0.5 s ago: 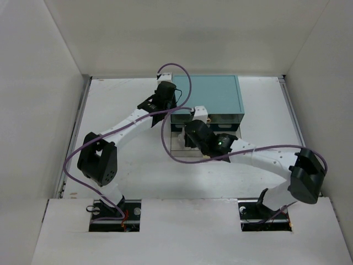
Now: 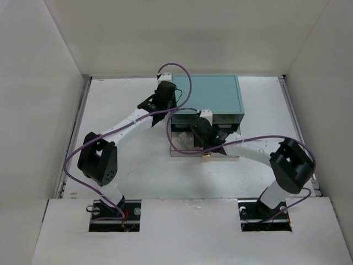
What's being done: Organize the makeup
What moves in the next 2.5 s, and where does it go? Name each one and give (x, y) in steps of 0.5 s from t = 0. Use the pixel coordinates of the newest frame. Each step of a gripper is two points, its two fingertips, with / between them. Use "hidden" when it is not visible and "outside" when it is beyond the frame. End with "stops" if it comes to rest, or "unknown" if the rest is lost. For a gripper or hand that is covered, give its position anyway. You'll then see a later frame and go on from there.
clear drawer with gold knob: (205, 144) (205, 144) (205, 144) (207, 132) (206, 125) (206, 124)
small clear bottle: (186, 140) (186, 140) (186, 140) (187, 129) hidden hidden
peach makeup sponge: hidden hidden (218, 143) (220, 130) hidden hidden
right gripper: (195, 141)/(196, 131) (198, 148)/(201, 139) (201, 159)/(206, 156) (200, 143)/(205, 141) (200, 132)/(209, 130) (196, 127)/(215, 126)

